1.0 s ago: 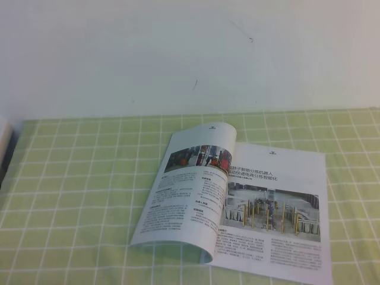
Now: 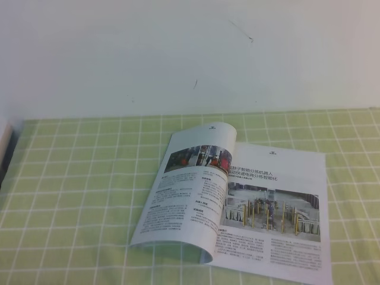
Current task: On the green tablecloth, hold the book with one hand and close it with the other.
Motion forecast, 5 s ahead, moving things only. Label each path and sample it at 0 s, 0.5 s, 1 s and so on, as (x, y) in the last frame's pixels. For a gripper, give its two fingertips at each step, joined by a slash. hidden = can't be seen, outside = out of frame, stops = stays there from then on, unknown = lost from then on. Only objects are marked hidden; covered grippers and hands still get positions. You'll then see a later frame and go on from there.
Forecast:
white printed magazine: (233, 203) (233, 203) (233, 203) (233, 203) (233, 203) (233, 203) (232, 202) (231, 201) (236, 201) (259, 204) (268, 210)
left gripper: outside outside outside outside outside outside outside (111, 166)/(110, 158) (156, 184)/(158, 175) (218, 201)/(220, 192) (259, 177)/(260, 168)
right gripper: outside outside outside outside outside (335, 227)/(330, 218) (323, 242)/(317, 232) (311, 257)/(305, 247) (309, 260)/(302, 250) (310, 261)/(304, 251) (316, 265)/(309, 255)

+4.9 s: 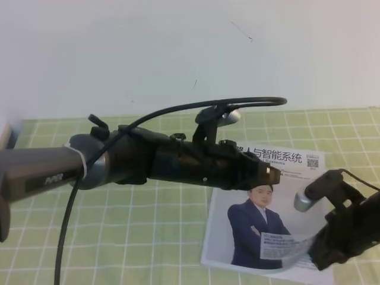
left gripper: (278, 181)/(279, 172) (182, 160)/(186, 152) (100, 143)/(104, 133) (52, 204)/(53, 193) (34, 254)/(35, 246) (23, 284)/(24, 278) outside outside outside outside outside

